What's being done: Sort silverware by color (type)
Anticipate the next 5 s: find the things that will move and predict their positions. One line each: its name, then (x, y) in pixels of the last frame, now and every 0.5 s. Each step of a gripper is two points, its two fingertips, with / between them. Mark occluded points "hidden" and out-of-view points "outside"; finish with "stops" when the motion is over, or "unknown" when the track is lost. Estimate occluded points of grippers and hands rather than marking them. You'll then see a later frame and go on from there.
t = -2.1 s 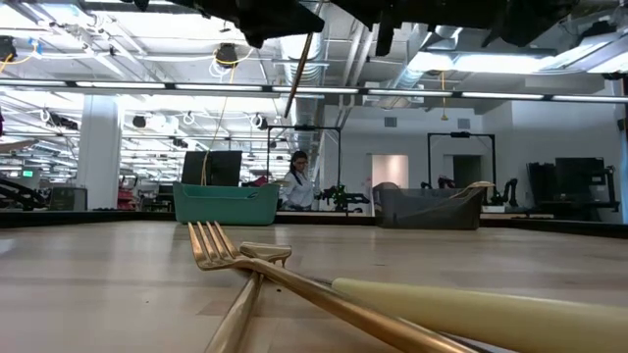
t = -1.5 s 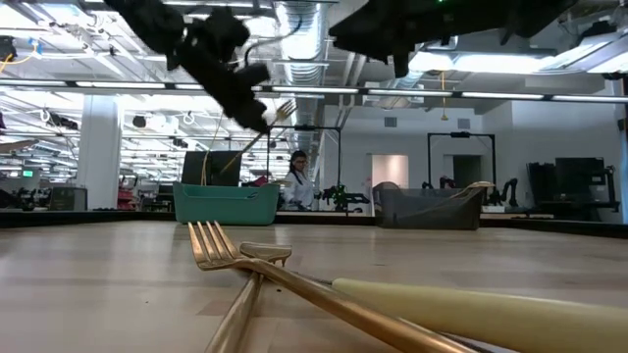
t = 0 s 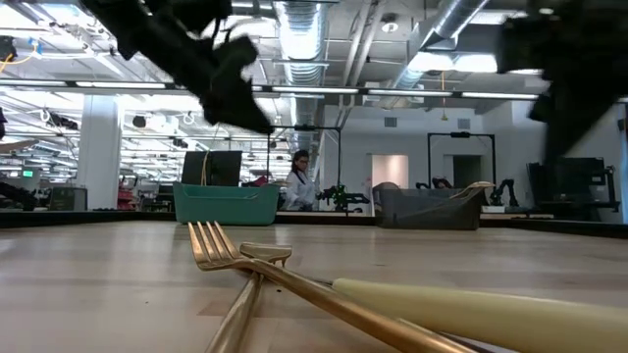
gold fork: hidden hidden hidden (494, 168) (421, 168) (401, 161) (384, 149) (331, 147) (279, 146) (247, 170) (240, 192)
robot's left gripper: (268, 137)/(272, 135) (280, 110)/(283, 108) (281, 108)/(284, 106) (286, 110)/(290, 107) (332, 106)/(334, 110) (361, 136)/(363, 149) (355, 158)/(356, 160) (352, 164)/(352, 165) (283, 151)/(283, 151) (248, 175)/(248, 175) (238, 178)/(241, 181)
robot's right gripper: (550, 153)/(543, 162) outside outside (494, 139)/(492, 138) (424, 189)/(425, 189) (387, 160)/(388, 161) (376, 152)/(378, 153) (374, 106)/(377, 106) (401, 79)/(403, 79) (401, 86)/(403, 86) (400, 85)/(402, 85)

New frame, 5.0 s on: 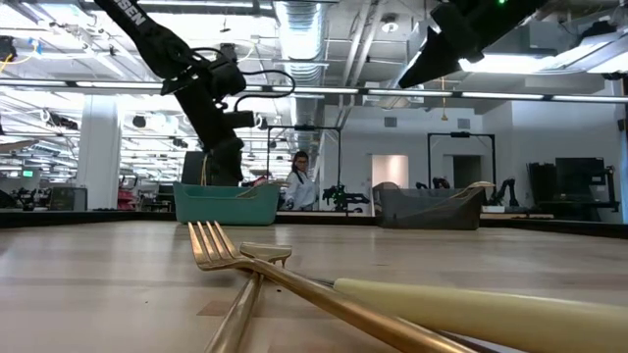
gold fork: hidden hidden hidden hidden hidden hidden hidden hidden hidden (575, 216) (488, 153)
robot's left gripper: (238, 178)/(241, 181) (273, 171)/(275, 172) (304, 142)/(298, 140) (292, 148)/(285, 151) (315, 148)/(313, 149) (314, 148)/(313, 150) (315, 147)/(314, 149) (313, 149)/(313, 151) (312, 150)/(312, 152) (315, 151)/(314, 153) (342, 113)/(344, 110)
robot's right gripper: (400, 85)/(402, 85) (413, 128)/(415, 130) (409, 101)/(409, 108) (555, 173)/(562, 172) outside outside outside outside outside (543, 212)/(545, 212) (397, 112)/(397, 112)

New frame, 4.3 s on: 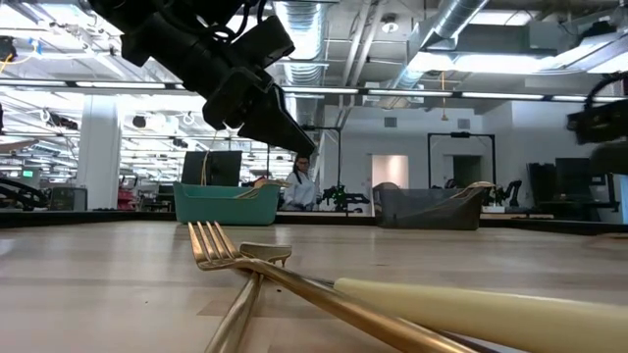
gold fork: (610, 241) (523, 178) (435, 116) (347, 53) (300, 88) (261, 125) (249, 166) (243, 192) stops
robot's left gripper: (313, 149)/(313, 152) (328, 138)/(329, 138) (349, 98)/(350, 94) (362, 45)/(360, 38) (312, 112)/(312, 112) (251, 146)/(251, 146) (235, 182)/(235, 183) (229, 181)/(232, 185) (255, 182)/(257, 184) (275, 167)/(273, 169) (263, 155)/(260, 160)
robot's right gripper: outside (440, 144)/(440, 144) (334, 33)/(334, 34) (323, 9)/(323, 9) (350, 48)/(352, 49) (359, 82)/(361, 83) (366, 97)/(368, 97) (367, 99)/(369, 100) (372, 158)/(373, 158) (374, 170)/(376, 171) (367, 169)/(371, 170)

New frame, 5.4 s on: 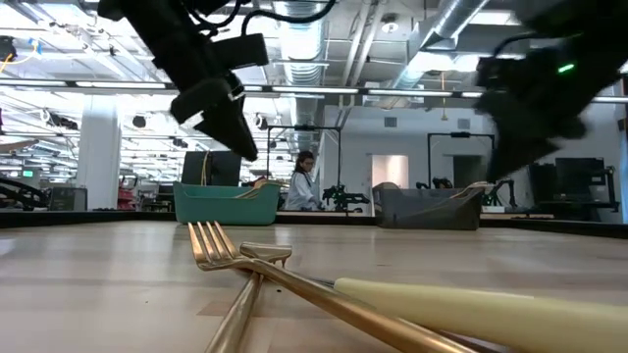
cream-handled knife: hidden hidden hidden hidden hidden hidden hidden (384, 168) (379, 161) (386, 177) (434, 216)
robot's left gripper: (255, 155)/(254, 160) (285, 137)/(288, 137) (274, 102)/(279, 96) (263, 86)/(268, 78) (263, 84)/(270, 76) (267, 87)/(276, 79) (306, 124)/(316, 117) (334, 108)/(341, 106) (313, 170)/(315, 174) (310, 177)/(311, 177) (296, 188)/(298, 188)
robot's right gripper: (476, 180)/(480, 179) (611, 199)/(603, 197) outside outside outside outside (478, 219)/(467, 216) (368, 167)/(367, 167) (359, 154)/(358, 155) (366, 171)/(364, 170) (442, 216)/(434, 213)

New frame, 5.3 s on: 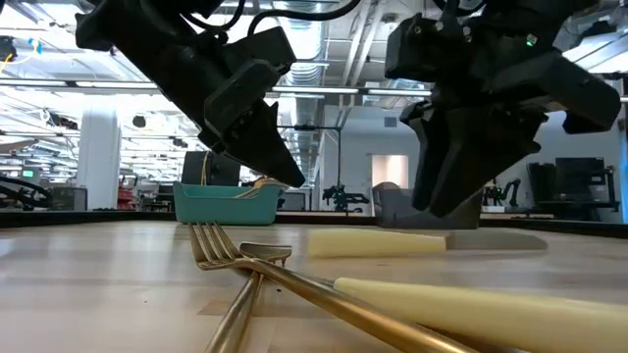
cream-handled knife: (422, 242) (417, 252) (404, 254) (408, 257) (436, 263) (477, 262) (387, 246) (273, 175) hidden hidden hidden
robot's left gripper: (300, 183)/(302, 183) (345, 129)/(347, 127) (377, 162)/(389, 154) (398, 212)/(414, 209) (417, 225)/(444, 215) (438, 267)/(473, 263) (342, 259)/(356, 267) (307, 245)/(311, 249) (6, 67)/(4, 64) outside outside
robot's right gripper: (433, 214)/(417, 208) (507, 253)/(479, 240) (456, 247)/(441, 240) (416, 227)/(411, 222) (448, 230)/(441, 223) (507, 203)/(492, 195) (510, 197)/(497, 189) (541, 192)/(529, 183) (545, 180)/(537, 171) (538, 178)/(530, 170) (542, 184)/(534, 176)

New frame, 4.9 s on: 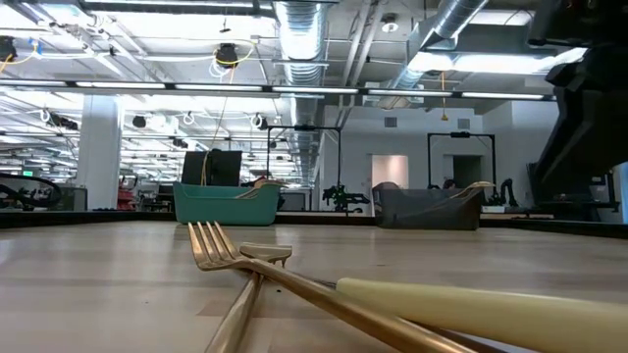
gold fork: (322, 294) (322, 294) (322, 294) (322, 294) (322, 294) (322, 294) (322, 294) (338, 293) (335, 272) (329, 247) (316, 239)
gold fork: (246, 295) (246, 295) (246, 295) (246, 295) (246, 295) (246, 295) (246, 295) (249, 295) (260, 290) (272, 272) (272, 257)
cream-handled knife: (456, 311) (456, 311) (456, 311) (456, 311) (456, 311) (456, 311) (456, 311) (458, 309) (431, 283) (366, 253) (328, 242)
robot's left gripper: outside outside outside outside outside (113, 46)/(117, 32) (240, 53)/(251, 19) (312, 255)/(318, 303) (326, 270)/(325, 319) (341, 247)/(340, 282) (304, 176)/(306, 197)
robot's right gripper: (540, 182)/(532, 173) (505, 170)/(499, 167) (419, 191)/(412, 196) (417, 192)/(410, 196) (419, 194)/(412, 197) (377, 157)/(375, 169) (369, 124)/(362, 140) (446, 184)/(430, 192) (467, 203)/(449, 207) (462, 211)/(447, 212) (459, 193)/(447, 194)

